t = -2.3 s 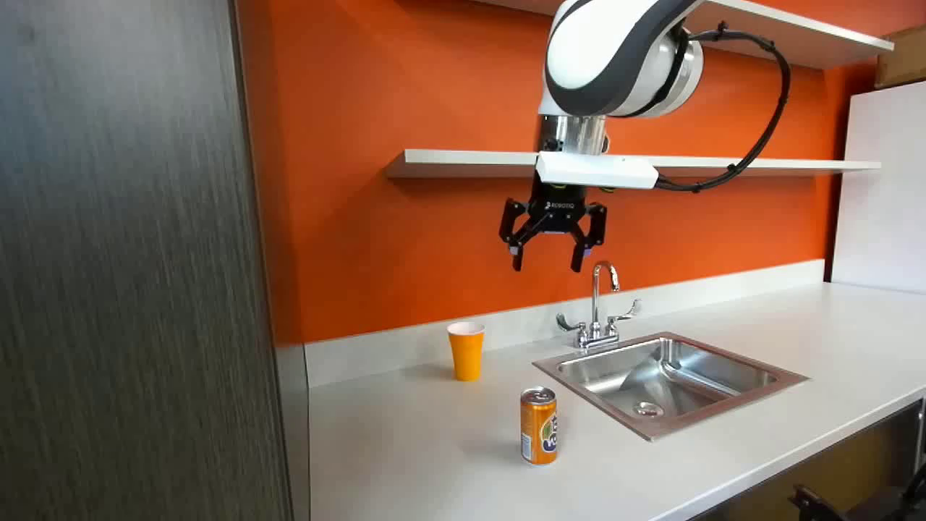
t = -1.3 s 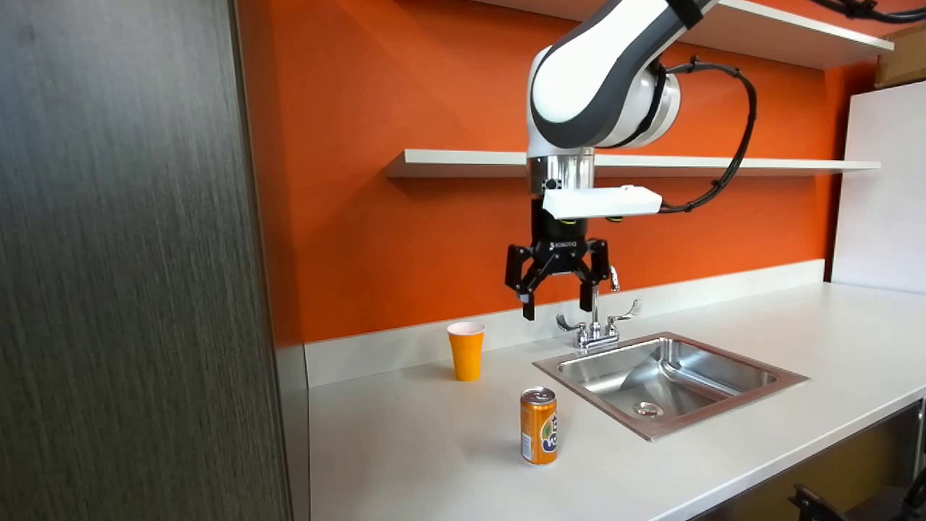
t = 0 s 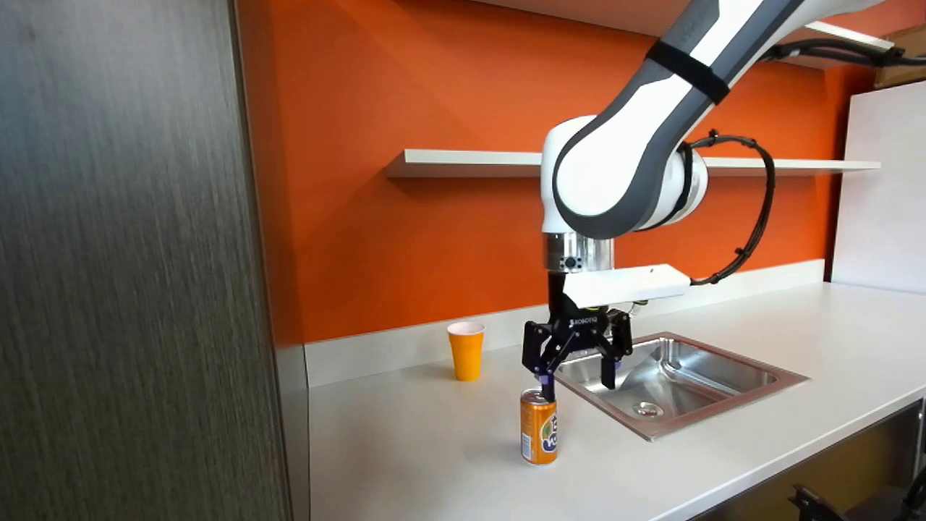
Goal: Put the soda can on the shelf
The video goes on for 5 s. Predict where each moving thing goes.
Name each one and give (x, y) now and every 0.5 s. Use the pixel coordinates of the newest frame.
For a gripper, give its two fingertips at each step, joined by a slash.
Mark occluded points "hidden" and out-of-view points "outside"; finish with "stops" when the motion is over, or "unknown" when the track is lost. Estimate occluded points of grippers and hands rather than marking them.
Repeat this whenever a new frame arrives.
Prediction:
gripper: (604, 384)/(552, 398) (605, 407)/(555, 425) (600, 427)/(550, 445) (592, 430)/(542, 447) (584, 422)/(533, 434) (576, 415)/(525, 425) (571, 412)/(520, 419) (568, 408)/(517, 414) (567, 408)/(516, 414) (554, 414)/(521, 417) (550, 409)/(516, 411)

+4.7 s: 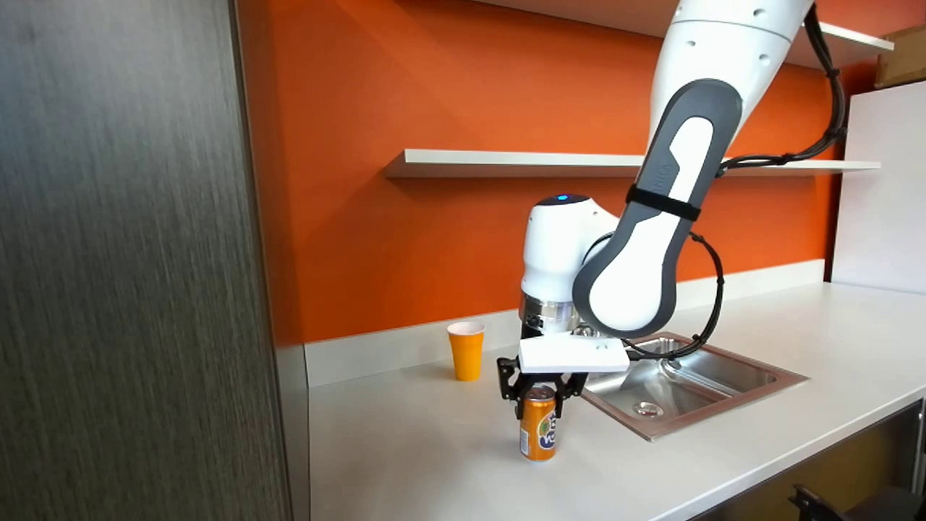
orange soda can: (538, 424) (530, 408) (531, 361) (530, 281) (522, 202) (521, 144) (541, 109) (542, 98) (528, 100) (513, 103) (500, 107)
gripper: (553, 413)/(519, 416) (546, 402)/(512, 404) (546, 355)/(511, 355) (549, 275)/(512, 273) (540, 196)/(504, 189) (539, 139)/(505, 130) (561, 102)/(526, 97) (561, 90)/(528, 89) (539, 96)/(509, 94) (524, 97)/(495, 95) (515, 100)/(487, 99)

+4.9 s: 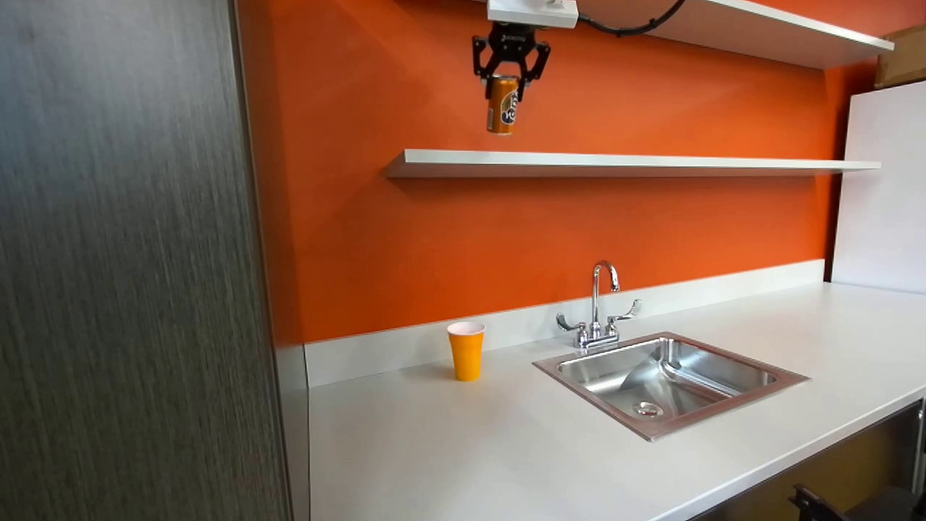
orange soda can: (502, 106) (494, 112) (487, 122) (487, 127) (486, 129) stops
gripper: (517, 99)/(489, 98) (508, 106)/(481, 105) (500, 116)/(474, 115) (500, 123)/(474, 123) (500, 124)/(475, 124) (505, 121)/(467, 121) (505, 118)/(467, 117) (513, 111)/(473, 111) (521, 111)/(477, 107) (549, 126)/(502, 124) (584, 163)/(535, 164)

